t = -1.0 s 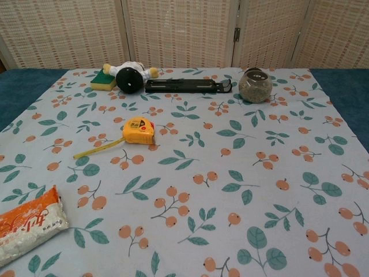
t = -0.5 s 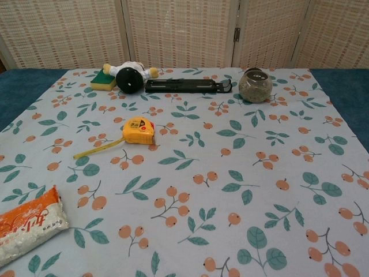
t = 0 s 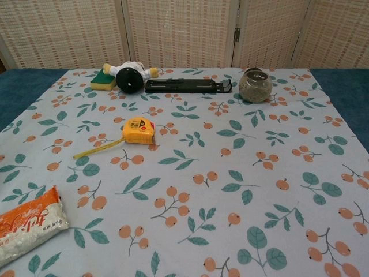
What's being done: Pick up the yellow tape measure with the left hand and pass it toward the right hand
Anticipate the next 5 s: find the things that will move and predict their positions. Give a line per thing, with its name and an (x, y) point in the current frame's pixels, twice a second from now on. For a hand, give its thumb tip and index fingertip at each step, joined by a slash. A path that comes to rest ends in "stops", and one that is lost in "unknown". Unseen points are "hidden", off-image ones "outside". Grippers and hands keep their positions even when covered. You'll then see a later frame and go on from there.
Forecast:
yellow tape measure: (138, 132) (138, 132) (138, 132) (138, 132) (139, 132) (144, 122) (169, 100) (185, 84) (194, 83) (197, 82) (198, 82)
left robot hand: outside (59, 116)/(78, 75) (116, 133)/(132, 97) (134, 143)/(146, 113) (135, 141)/(145, 118) (141, 132)/(148, 109) (166, 111)/(171, 84) (182, 95)/(185, 66) (190, 93)/(190, 66) (194, 92)/(193, 65) (196, 92)/(193, 66)
right robot hand: outside outside outside outside outside outside outside (273, 76)/(270, 5) (233, 76)/(233, 10) (217, 75)/(220, 12) (213, 74)/(218, 12)

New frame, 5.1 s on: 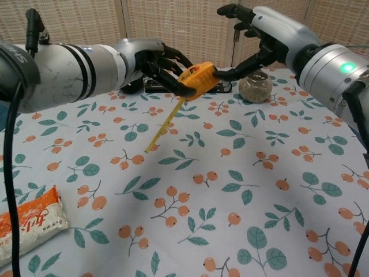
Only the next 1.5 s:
yellow tape measure: (198, 82) (193, 83) (189, 80) (182, 82)
left robot hand: (196, 92)/(193, 66) (190, 93)/(188, 68) (186, 89)/(184, 65) (179, 91)/(178, 66)
right robot hand: (213, 74)/(217, 12) (220, 57)/(228, 2) (221, 52)/(221, 34) (224, 49)/(225, 42)

